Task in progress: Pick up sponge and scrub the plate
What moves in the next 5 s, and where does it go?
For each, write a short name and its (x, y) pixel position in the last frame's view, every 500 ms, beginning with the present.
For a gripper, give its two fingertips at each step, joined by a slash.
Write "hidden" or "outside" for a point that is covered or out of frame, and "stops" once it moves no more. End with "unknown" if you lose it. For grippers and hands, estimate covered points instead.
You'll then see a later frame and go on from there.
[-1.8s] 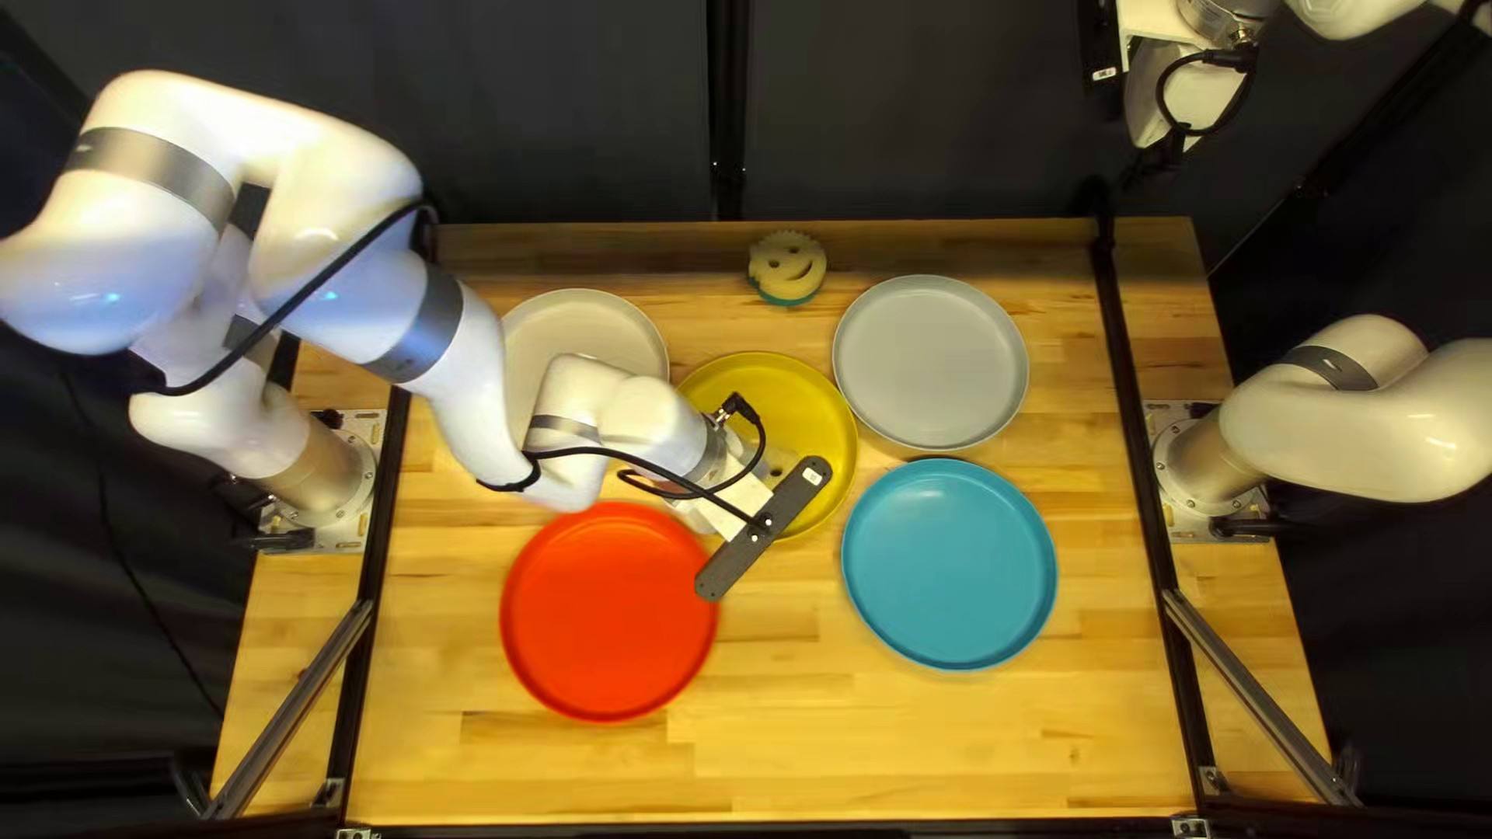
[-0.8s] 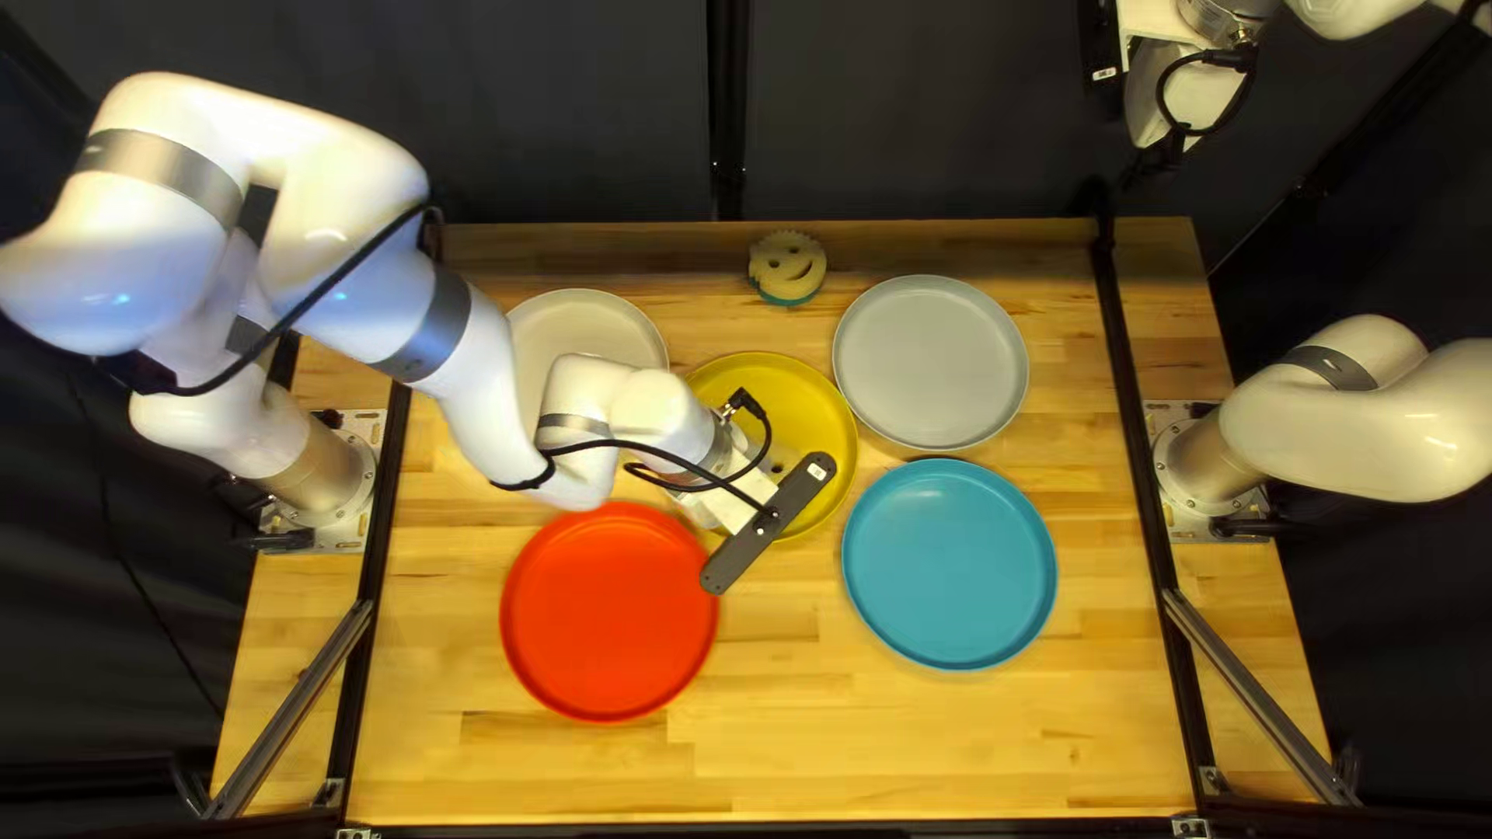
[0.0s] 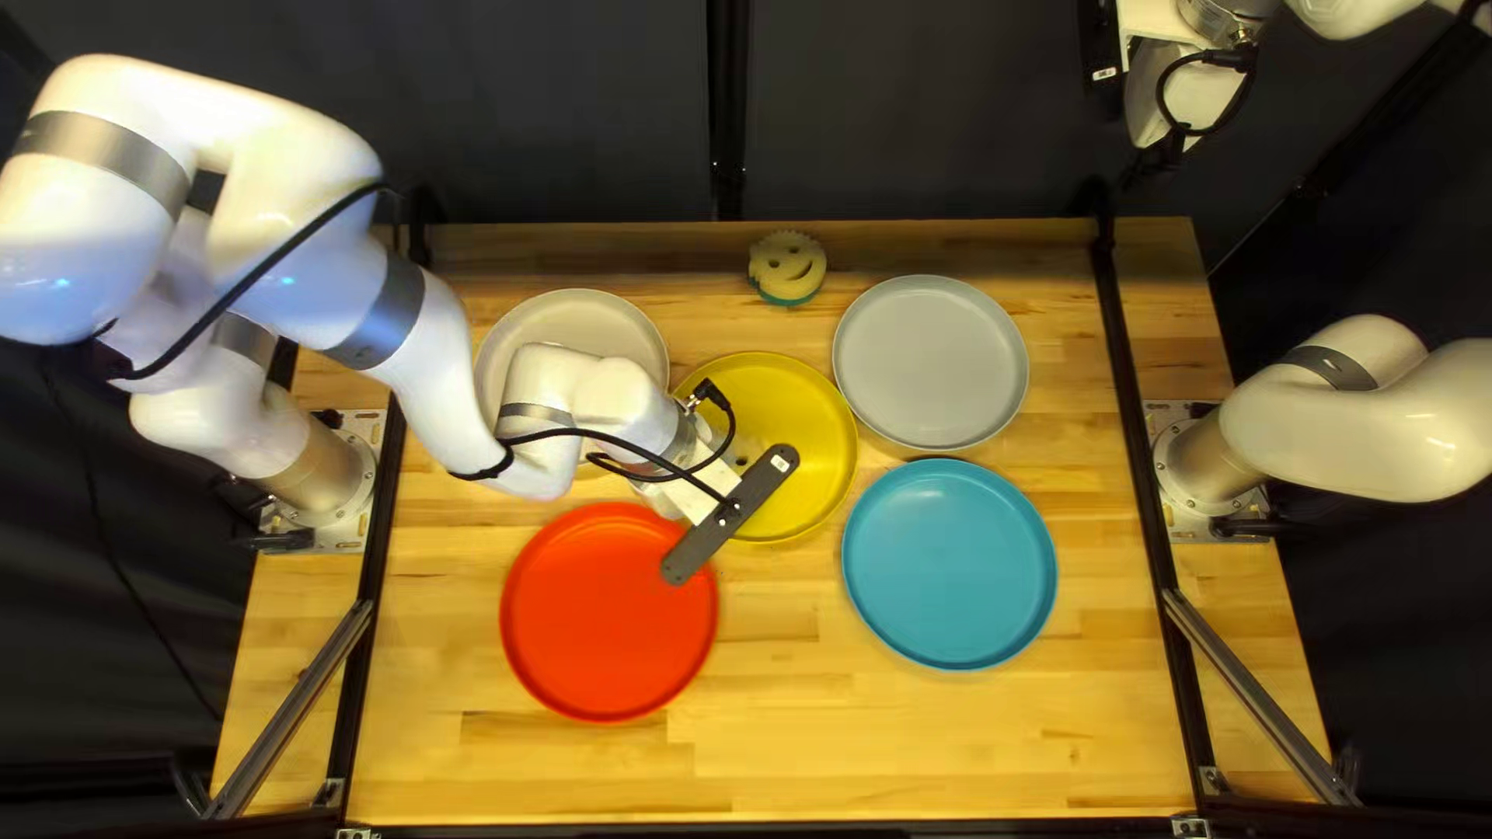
yellow smiley sponge: (727, 468) (746, 466) (755, 461) (722, 452) (713, 447) (713, 444) (713, 441) (727, 439) (761, 438) (766, 434) (758, 426)
robot's left gripper: (710, 495)/(710, 495) (722, 490)/(722, 490) (759, 485)/(759, 485) (700, 476)/(700, 476) (716, 477)/(716, 477) (762, 476)/(762, 476) (704, 469)/(704, 469) (696, 468)/(696, 468) (742, 463)/(742, 463) (765, 459)/(765, 459) (710, 451)/(710, 451)

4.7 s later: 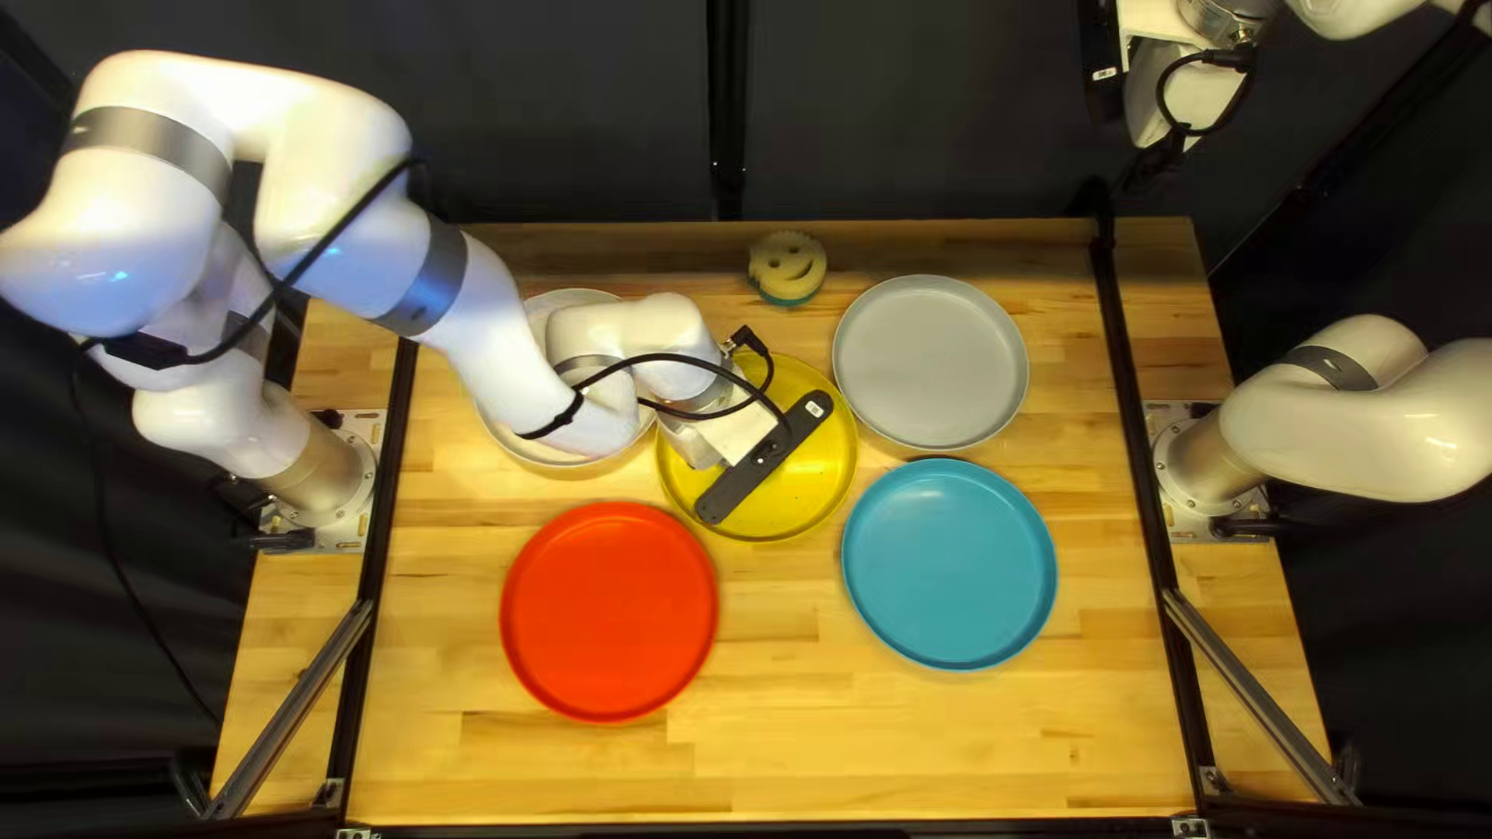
yellow smiley sponge: (751, 431) (764, 421) (778, 412) (754, 402) (729, 399) (749, 397) (766, 430) (772, 459) (791, 426) (783, 445) (781, 442)
robot's left gripper: (731, 453)/(731, 453) (728, 452)/(728, 452) (773, 437)/(773, 437) (730, 427)/(730, 427) (698, 424)/(698, 424) (737, 411)/(737, 411) (747, 450)/(747, 450) (752, 482)/(752, 482) (779, 438)/(779, 438) (758, 472)/(758, 472) (747, 487)/(747, 487)

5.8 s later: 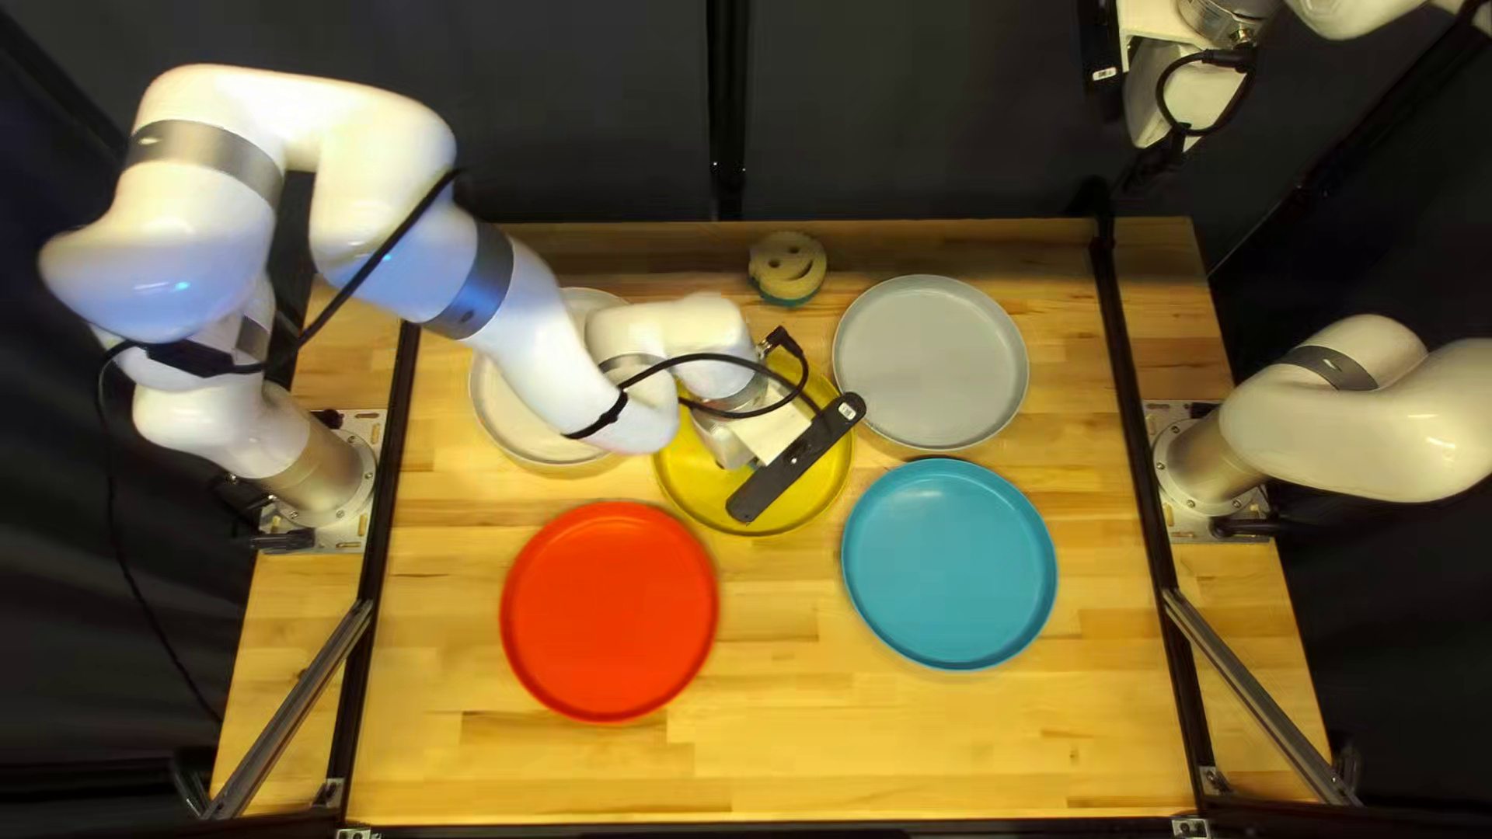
yellow smiley sponge: (779, 438) (773, 430) (768, 421) (762, 413) (752, 407) (741, 402) (731, 402) (723, 410) (714, 419) (716, 433) (729, 454)
robot's left gripper: (759, 454)/(759, 454) (725, 494)/(725, 494) (736, 455)/(736, 455) (739, 434)/(739, 434) (711, 484)/(711, 484) (708, 461)/(708, 461) (708, 429)/(708, 429) (695, 481)/(695, 481) (690, 470)/(690, 470) (686, 445)/(686, 445) (707, 504)/(707, 504)

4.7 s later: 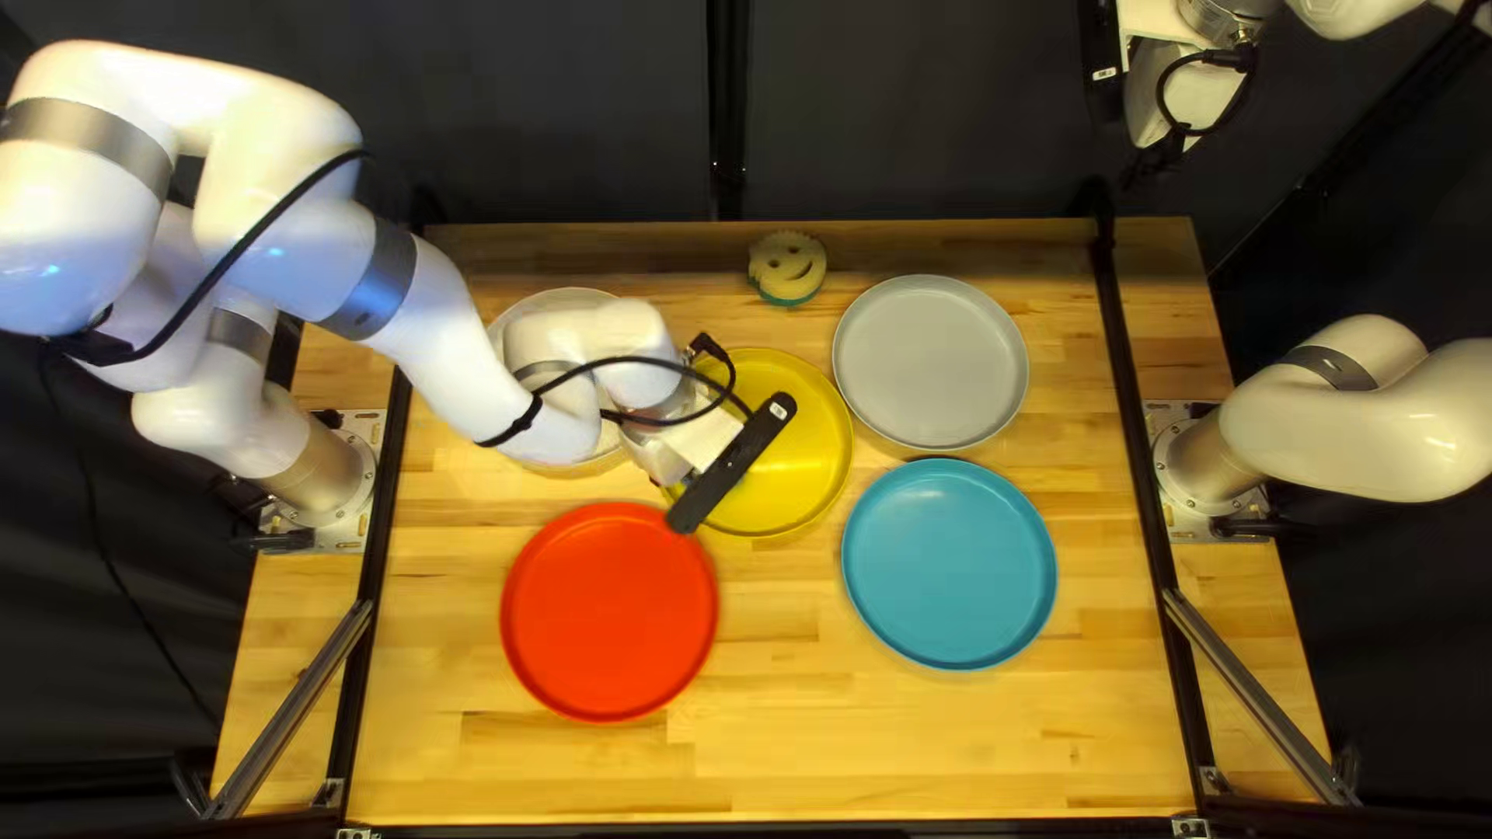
yellow smiley sponge: (720, 440) (736, 465) (748, 408) (758, 414) (768, 420) (777, 430) (777, 456) (767, 466) (780, 457) (785, 566) (792, 691)
robot's left gripper: (694, 470)/(694, 470) (711, 497)/(711, 497) (723, 434)/(723, 434) (730, 471)/(730, 471) (736, 492)/(736, 492) (759, 446)/(759, 446) (747, 487)/(747, 487) (745, 491)/(745, 491) (766, 477)/(766, 477) (759, 586)/(759, 586) (787, 668)/(723, 723)

